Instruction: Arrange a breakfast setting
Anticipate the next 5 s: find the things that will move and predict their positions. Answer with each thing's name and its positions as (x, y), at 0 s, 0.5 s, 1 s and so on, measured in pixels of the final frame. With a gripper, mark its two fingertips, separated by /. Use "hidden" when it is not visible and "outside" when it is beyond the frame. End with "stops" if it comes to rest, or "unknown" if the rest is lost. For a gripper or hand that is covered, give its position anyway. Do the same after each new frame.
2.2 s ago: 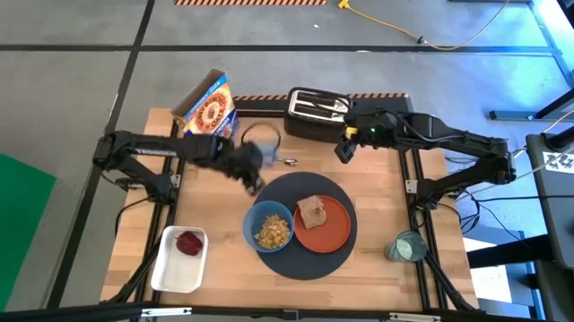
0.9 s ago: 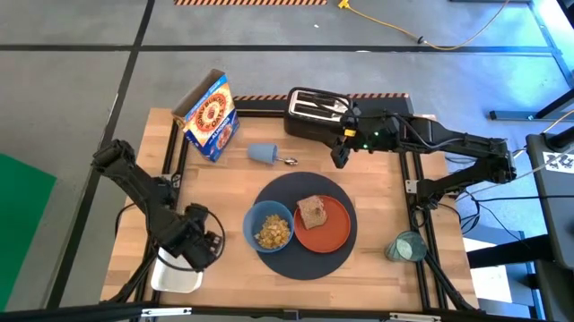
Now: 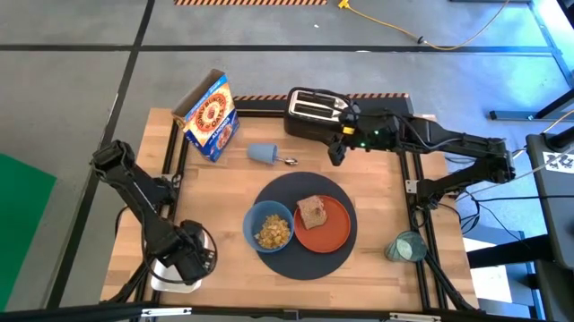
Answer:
robot's left gripper: (181, 251)/(199, 257) (183, 245)/(199, 255) (176, 240)/(190, 252) (175, 245)/(189, 260) (172, 236)/(193, 242) (175, 228)/(193, 238) (167, 228)/(183, 242) (184, 244)/(202, 252) (177, 246)/(196, 252) (168, 243)/(185, 252) (179, 241)/(187, 259)
robot's right gripper: (317, 136)/(325, 127) (310, 136)/(317, 127) (304, 140)/(310, 130) stops

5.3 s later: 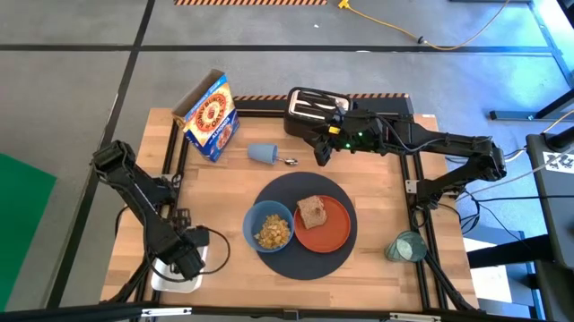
red apple: hidden hidden hidden hidden (172, 270) (176, 265) (208, 228) (249, 169) (264, 143) (271, 135) (274, 138)
robot's left gripper: (184, 230)/(185, 249) (187, 233)/(187, 253) (188, 245)/(187, 265) (180, 252)/(182, 272) (178, 259)/(181, 275) (177, 262)/(181, 278) (212, 221)/(219, 231) (250, 155)/(256, 159) (261, 120)/(265, 123) (269, 122)/(272, 125) (270, 127)/(274, 131)
robot's right gripper: (304, 138)/(311, 129) (305, 139)/(313, 131) (306, 138)/(314, 131) (305, 139)/(313, 131) (305, 140)/(313, 133) (304, 139)/(311, 131) (303, 170)/(306, 161) (285, 173)/(282, 170) (282, 159)/(279, 154) (281, 155)/(279, 152) (281, 154)/(280, 152)

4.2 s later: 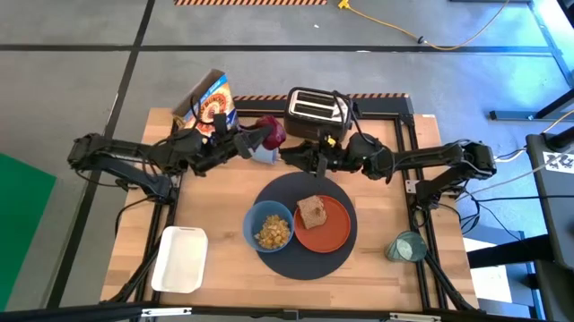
red apple: (270, 132) (272, 136) (274, 140) (276, 141) (278, 150) (314, 179) (341, 213) (346, 223) (341, 220) stops
robot's left gripper: (268, 122)/(271, 125) (270, 125)/(273, 128) (273, 130)/(277, 134) (275, 132)/(277, 135) (275, 134)/(279, 143) (277, 148)/(282, 161) (276, 157)/(281, 174) (272, 166)/(278, 184) (267, 172)/(273, 191) stops
robot's right gripper: (281, 156)/(279, 151) (281, 153)/(280, 151) (281, 154)/(280, 152) (280, 153)/(280, 153) (284, 162)/(284, 162) (323, 181)/(323, 181) (362, 222)/(362, 222) (356, 239)/(356, 239) (346, 226)/(347, 226) (341, 228)/(346, 226) (327, 220)/(338, 217)

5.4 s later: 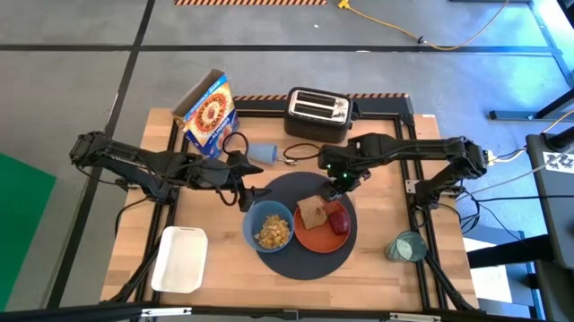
robot's left gripper: (264, 171)/(271, 190) (260, 169)/(268, 186) (259, 164)/(268, 181) (258, 156)/(269, 169) (256, 148)/(269, 157) (254, 143)/(268, 149) (254, 140)/(268, 146) (254, 141)/(268, 147) (254, 142)/(268, 148) (255, 143)/(268, 149) (256, 148)/(269, 155)
robot's right gripper: (329, 200)/(338, 194) (331, 206)/(341, 201) (337, 211)/(345, 208) (340, 211)/(346, 209) (336, 210)/(340, 209) (336, 212)/(339, 210) (332, 210)/(335, 209) (333, 214)/(335, 213) (333, 213)/(334, 213) (330, 209)/(330, 209) (329, 208)/(329, 208)

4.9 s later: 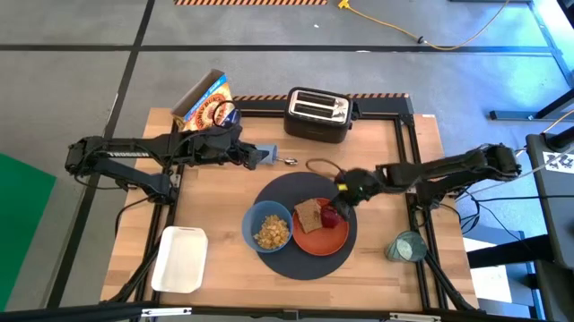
light blue cup: (263, 153) (263, 153) (263, 153) (263, 153) (263, 153) (263, 153) (263, 153) (263, 153) (263, 156) (263, 163) (263, 171)
robot's left gripper: (256, 146)/(269, 153) (255, 150)/(268, 158) (255, 153)/(268, 161) (257, 155)/(269, 168) (274, 153)/(283, 171) (269, 134)/(283, 148) (268, 138)/(281, 149) (266, 138)/(277, 146) (265, 141)/(276, 149) (262, 147)/(269, 152) (267, 151)/(268, 152)
robot's right gripper: (328, 205)/(328, 205) (332, 216)/(332, 216) (336, 224)/(336, 220) (329, 221)/(331, 209) (348, 179)/(353, 170) (346, 167)/(352, 160) stops

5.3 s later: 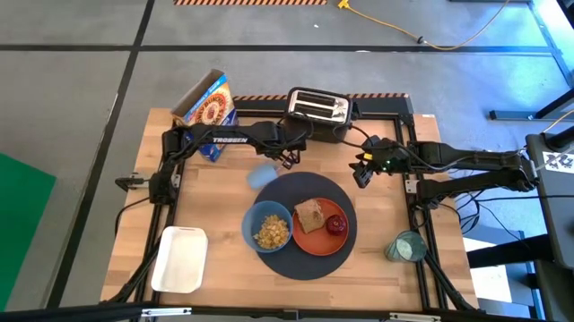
light blue cup: (263, 175) (265, 178) (265, 179) (261, 179) (256, 177) (250, 171) (259, 165) (269, 158) (268, 151) (265, 153) (261, 154)
metal spoon with lilac handle: (275, 168) (277, 170) (277, 170) (277, 170) (277, 167) (276, 164) (286, 164) (295, 164) stops
robot's left gripper: (273, 149)/(273, 150) (282, 159)/(283, 162) (280, 163)/(279, 169) (272, 170)/(271, 175) (263, 169)/(262, 173) (259, 174)/(258, 174) (265, 166)/(265, 166) (272, 164)/(272, 164) (273, 152)/(273, 152) (269, 151)/(269, 151) (264, 155)/(264, 156)
robot's right gripper: (349, 164)/(355, 157) (348, 163)/(355, 157) (346, 167)/(353, 161) (345, 167)/(352, 163) (345, 162)/(352, 159) (343, 162)/(351, 158) (342, 159)/(349, 154) (342, 158)/(350, 153) (344, 153)/(352, 148) (342, 151)/(350, 147) (340, 149)/(348, 145)

